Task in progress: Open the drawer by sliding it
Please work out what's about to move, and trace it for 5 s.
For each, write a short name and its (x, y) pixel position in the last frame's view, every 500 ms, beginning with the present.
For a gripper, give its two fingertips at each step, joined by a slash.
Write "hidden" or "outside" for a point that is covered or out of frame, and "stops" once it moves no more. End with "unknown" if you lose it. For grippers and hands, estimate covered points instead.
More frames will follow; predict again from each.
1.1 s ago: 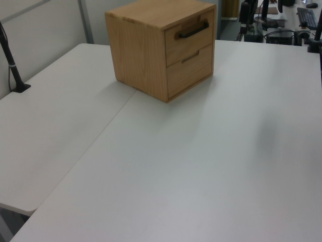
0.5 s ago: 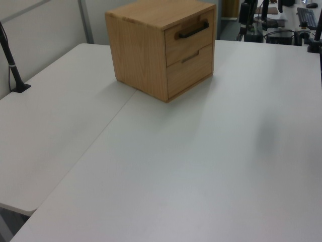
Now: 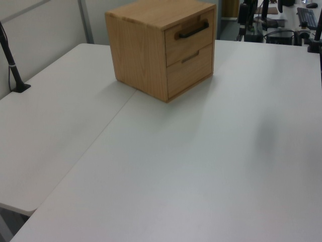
wooden drawer with black handle: (170, 32) (170, 32) (170, 32) (170, 32) (170, 32) (170, 32) (171, 32) (181, 35) (194, 40) (202, 43) (202, 43)
gripper: (249, 25)/(242, 34) (242, 19)/(222, 20) (225, 21)/(208, 12) (205, 28)/(198, 22) (202, 34)/(196, 29) (198, 33)/(194, 30) (198, 33)/(195, 30) (212, 36)/(209, 33) (232, 39)/(228, 37) (250, 36)/(247, 35) (266, 33)/(244, 27)

